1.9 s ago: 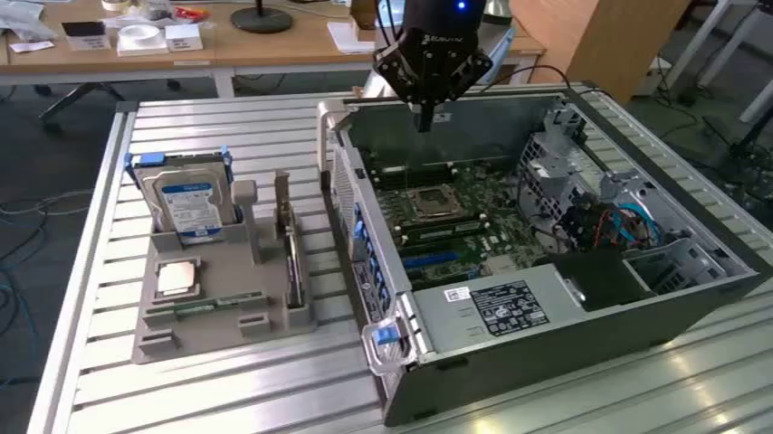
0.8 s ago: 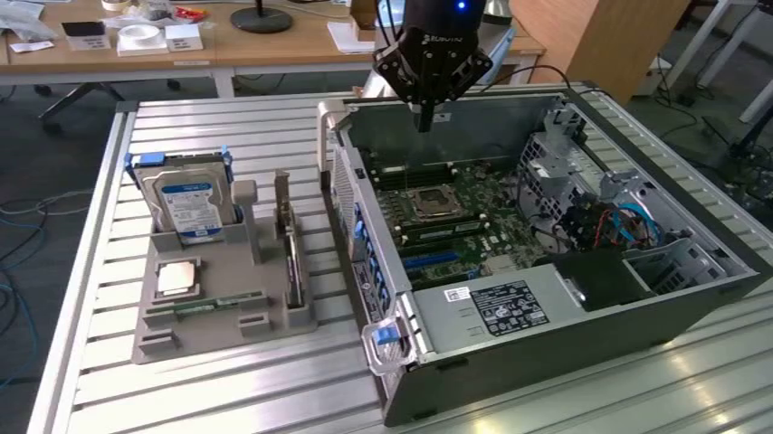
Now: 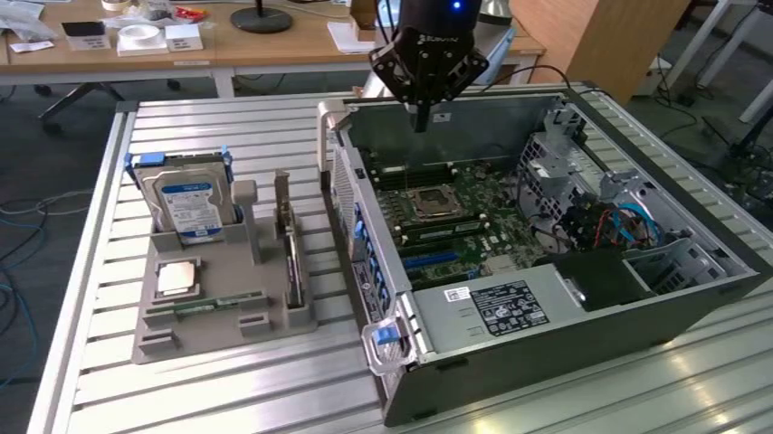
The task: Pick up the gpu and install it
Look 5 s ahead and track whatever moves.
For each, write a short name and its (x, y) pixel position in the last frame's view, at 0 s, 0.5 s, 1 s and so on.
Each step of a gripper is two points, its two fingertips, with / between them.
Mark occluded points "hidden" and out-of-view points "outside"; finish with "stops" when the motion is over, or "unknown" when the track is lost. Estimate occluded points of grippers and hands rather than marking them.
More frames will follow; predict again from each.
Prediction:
gripper: (417, 128)/(416, 128) (413, 128)/(412, 128) (408, 129)/(408, 129) (404, 129)/(404, 129) (402, 129)/(402, 129) (401, 129)/(401, 129) (399, 130)/(398, 130) (396, 130)/(396, 130) (394, 130)/(394, 130) stops

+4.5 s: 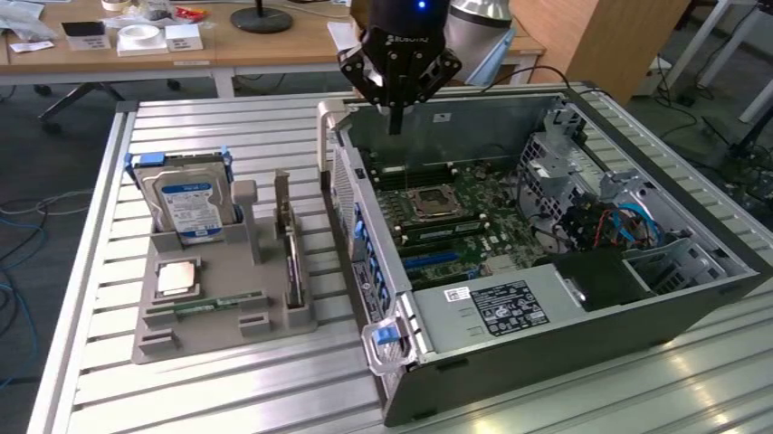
gripper: (391, 130)/(391, 130) (389, 131)/(389, 131) (387, 131)/(387, 131) (385, 131)/(385, 131) (383, 131)/(383, 131) (381, 131)/(381, 131) (379, 131)/(378, 131) (377, 132)/(377, 132) (375, 132)/(375, 132) stops

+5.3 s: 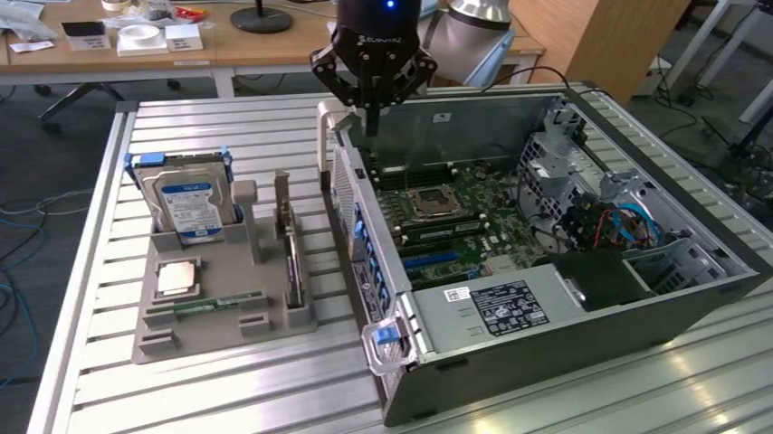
gripper: (369, 132)/(368, 132) (365, 133)/(364, 133) (361, 133)/(360, 133) (358, 133)/(357, 133) (355, 134)/(354, 134) (352, 134)/(351, 134) (349, 134)/(348, 134) (345, 134)/(345, 134) (343, 135)/(342, 135) stops

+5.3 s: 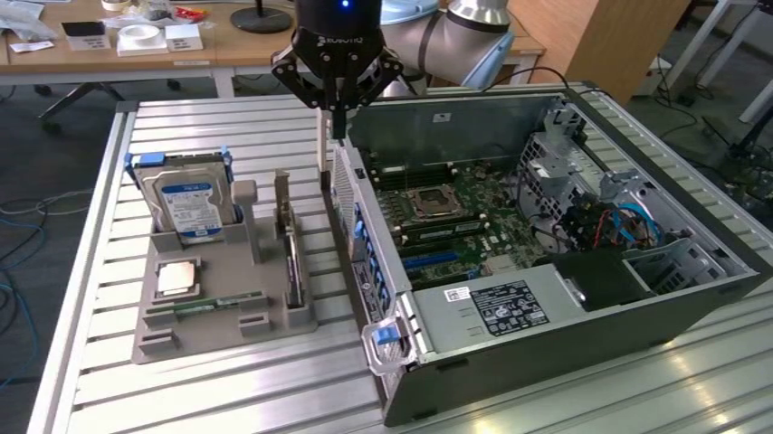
gripper: (337, 135)/(337, 135) (337, 135)/(336, 135) (337, 135)/(336, 135) (337, 135)/(336, 135) (335, 135)/(335, 135) (330, 136)/(330, 136) (324, 136)/(324, 136) (318, 137)/(318, 137) (315, 137)/(315, 137) stops

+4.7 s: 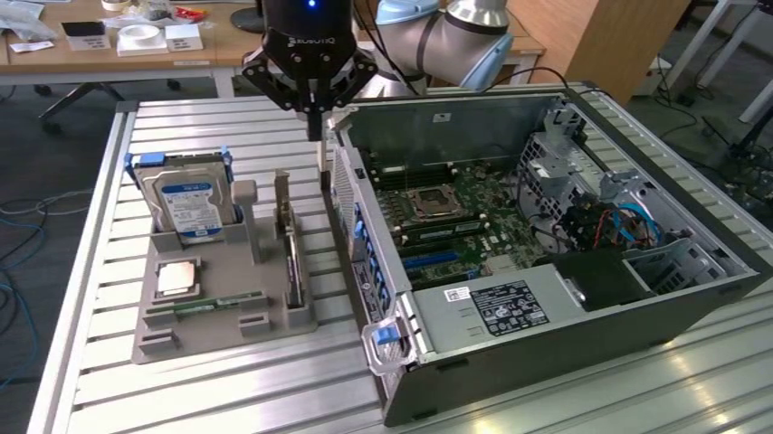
gripper: (314, 137)/(314, 137) (308, 138)/(307, 138) (306, 138)/(306, 138) (306, 138)/(305, 138) (305, 138)/(304, 138) (299, 139)/(298, 139) (294, 140)/(293, 140) (291, 145)/(290, 145) (287, 152)/(287, 152) (286, 160)/(285, 160) (285, 169)/(285, 169)

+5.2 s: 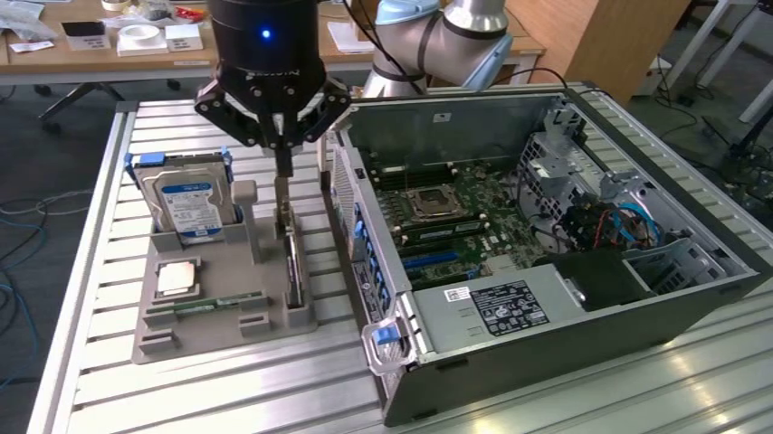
gripper: (285, 173)/(284, 173) (283, 178)/(283, 178) (282, 183)/(282, 183) (282, 185)/(282, 185) (283, 188)/(282, 189) (282, 192)/(282, 192) (282, 195)/(281, 195) (282, 196)/(281, 196) (282, 196)/(281, 196) (282, 196)/(281, 196) (289, 196)/(275, 197)

